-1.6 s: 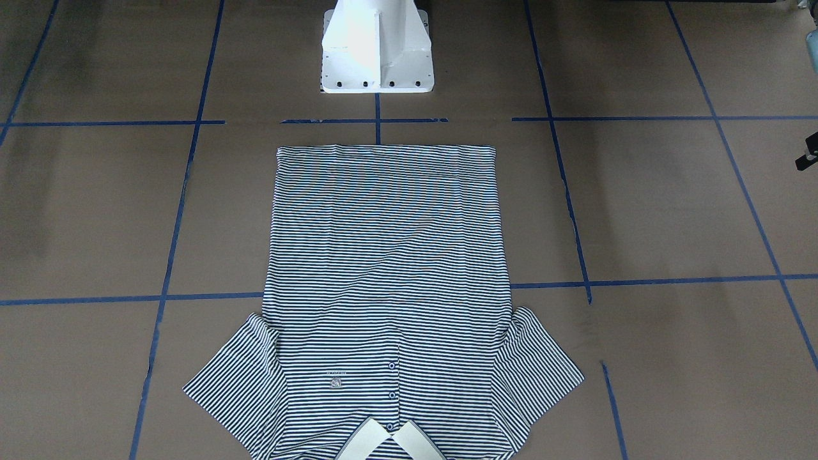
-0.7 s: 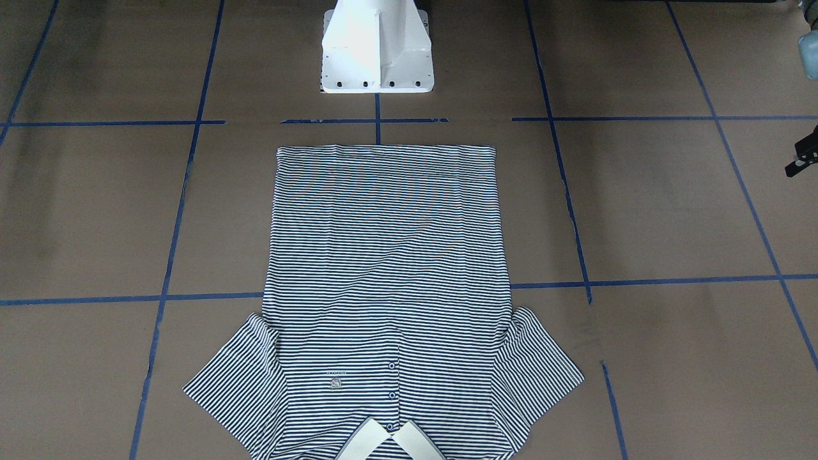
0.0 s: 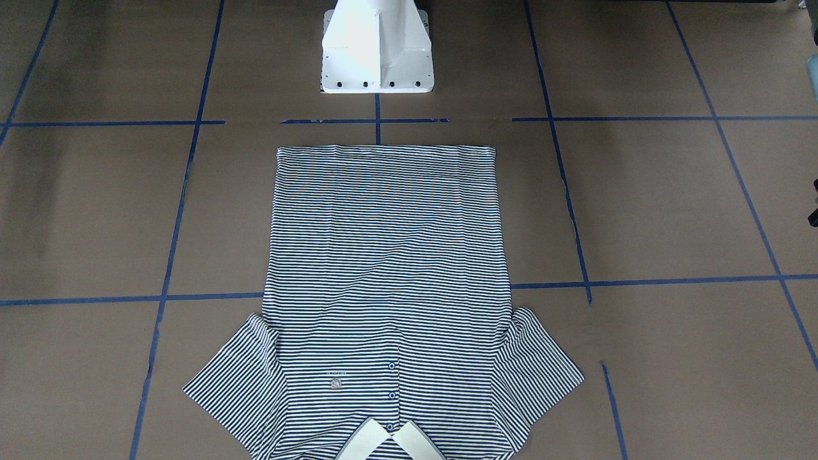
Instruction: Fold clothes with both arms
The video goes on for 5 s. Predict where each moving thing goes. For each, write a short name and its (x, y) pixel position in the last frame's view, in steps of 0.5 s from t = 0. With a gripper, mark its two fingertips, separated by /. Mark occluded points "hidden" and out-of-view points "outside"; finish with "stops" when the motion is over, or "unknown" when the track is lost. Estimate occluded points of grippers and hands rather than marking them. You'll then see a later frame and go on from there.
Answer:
robot's right gripper: outside outside (45, 326)/outside (183, 379)/(128, 385) (202, 393)/(152, 398) (207, 389)/(162, 393) (212, 385)/(171, 388) (210, 384)/(171, 387) (210, 383)/(173, 386) (206, 385)/(180, 387) (200, 389)/(200, 389)

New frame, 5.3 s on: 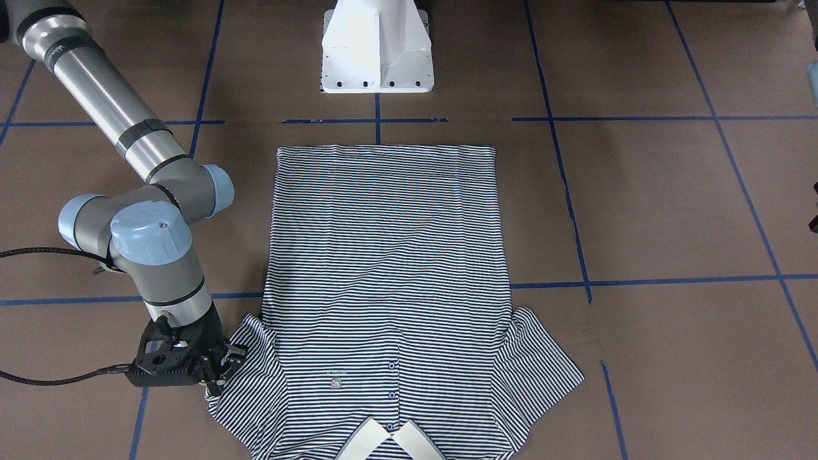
robot's left gripper: outside/(814, 231) outside/(814, 231) outside/(814, 230) outside/(813, 231) outside/(757, 243) (692, 313)/(640, 296) (636, 359)/(600, 362) (606, 376)/(575, 382) (589, 385)/(559, 389) (592, 390)/(562, 391) (595, 390)/(566, 391)
robot's right gripper: (219, 391)/(219, 391) (277, 390)/(277, 390) (313, 382)/(313, 382) (337, 383)/(305, 379) (292, 397)/(226, 398) (135, 383)/(62, 396) (96, 371)/(23, 387) stops

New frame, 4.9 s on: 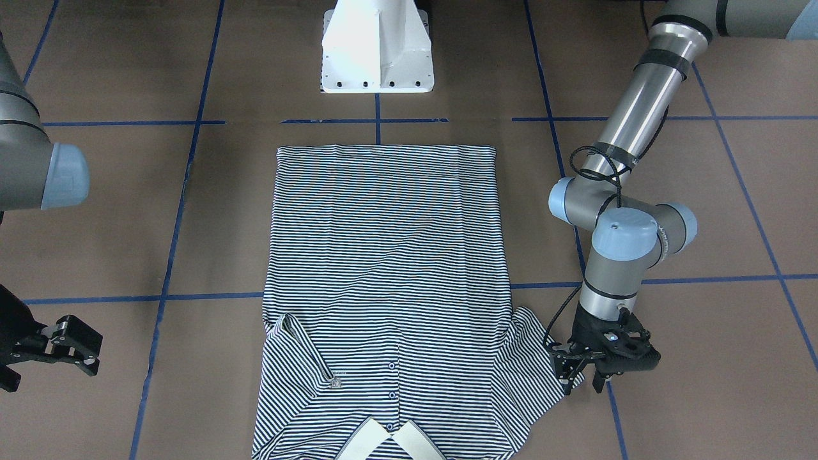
robot's left gripper: (594, 390)/(565, 391) (593, 389)/(565, 390) (589, 387)/(563, 388) (578, 388)/(571, 388) (569, 388)/(569, 388) (534, 394)/(533, 394) (471, 377)/(471, 377) (459, 376)/(457, 377) (468, 371)/(429, 372) (503, 308)/(450, 298) (532, 221)/(484, 205)
robot's right gripper: (94, 369)/(22, 384) (93, 369)/(22, 383) (92, 369)/(21, 383) (92, 369)/(21, 383) (92, 369)/(20, 383) (92, 369)/(21, 383) (94, 369)/(23, 383) (102, 367)/(32, 381) (125, 360)/(57, 372) (228, 280)/(172, 285) (270, 162)/(226, 164)

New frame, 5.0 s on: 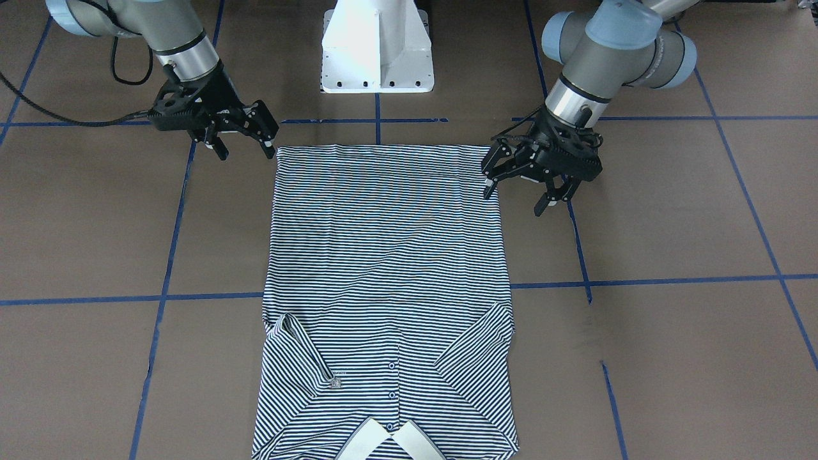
robot's left gripper: (533, 215)/(486, 200) (515, 159)/(481, 152) (502, 154)/(478, 151) (502, 155)/(479, 153) (499, 154)/(479, 153) (498, 154)/(479, 152) (496, 153)/(479, 152) (489, 153)/(485, 153) (485, 151)/(484, 151) (477, 149)/(476, 149) (473, 148)/(472, 148)
robot's right gripper: (271, 158)/(228, 160) (284, 131)/(244, 131) (284, 131)/(244, 131) (284, 130)/(244, 131) (284, 130)/(244, 131) (284, 130)/(245, 130) (284, 130)/(245, 130) (285, 129)/(245, 130) (284, 133)/(249, 131) (285, 145)/(258, 142) (298, 150)/(274, 147)

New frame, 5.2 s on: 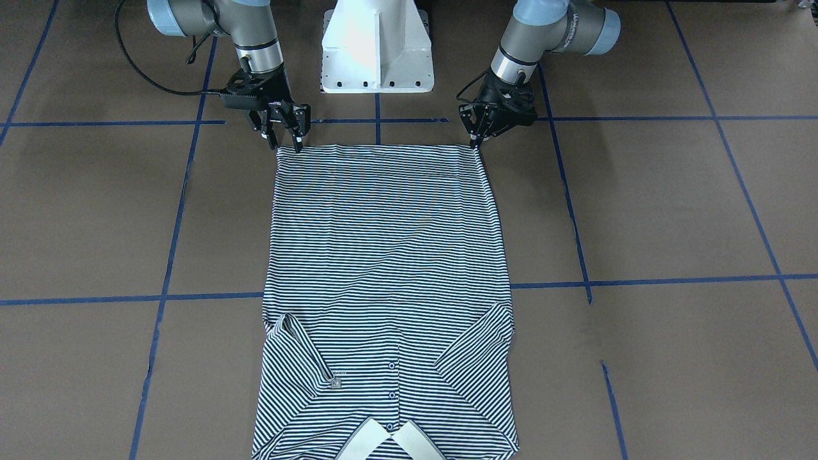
striped polo shirt: (386, 314) (386, 314) (386, 314) (386, 314) (386, 314) (386, 314) (386, 314) (385, 312) (382, 304) (374, 215) (376, 217)
robot's left gripper: (473, 148)/(472, 148) (473, 148)/(472, 148) (473, 148)/(472, 148) (473, 148)/(472, 148) (472, 148)/(472, 148) (472, 148)/(472, 148) (472, 148)/(472, 148) (472, 148)/(471, 148) (463, 115)/(462, 115) (469, 23)/(468, 23) (486, 53)/(485, 53)
robot's right gripper: (300, 151)/(277, 148) (298, 151)/(276, 149) (295, 153)/(275, 150) (294, 153)/(274, 151) (292, 154)/(275, 152) (291, 155)/(277, 153) (290, 155)/(278, 153) (286, 155)/(286, 155) (281, 135)/(281, 135) (236, 51)/(235, 50) (237, 75)/(237, 75)

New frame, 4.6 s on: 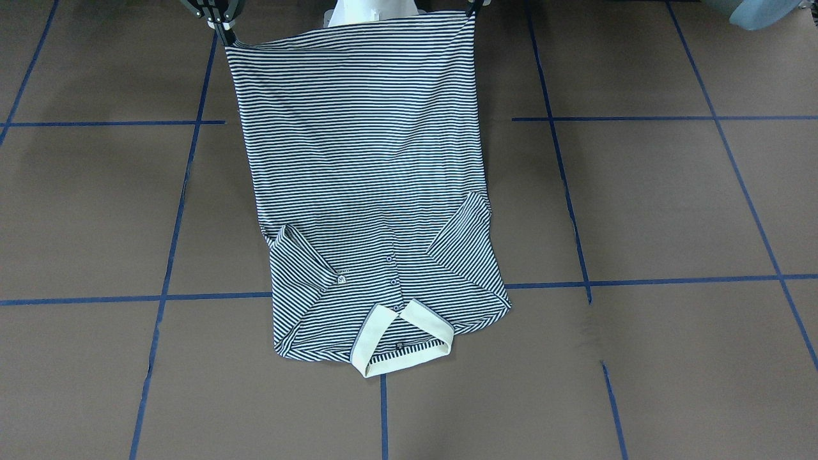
striped polo shirt: (372, 195) (377, 223) (382, 251) (386, 275) stops
robot's left gripper: (470, 18)/(469, 18) (492, 69)/(491, 69) (508, 157)/(507, 157) (530, 240)/(529, 240) (530, 298)/(529, 298) (521, 297)/(519, 297) (541, 263)/(499, 260) (517, 203)/(481, 199) (499, 194)/(476, 193) (495, 197)/(473, 197) (488, 197)/(473, 197)
robot's right gripper: (231, 46)/(230, 45) (236, 90)/(235, 90) (222, 176)/(221, 176) (248, 282)/(247, 282) (259, 320)/(258, 320) (266, 320)/(264, 320) (282, 316)/(247, 309) (273, 303)/(219, 297) (269, 302)/(216, 296) stops

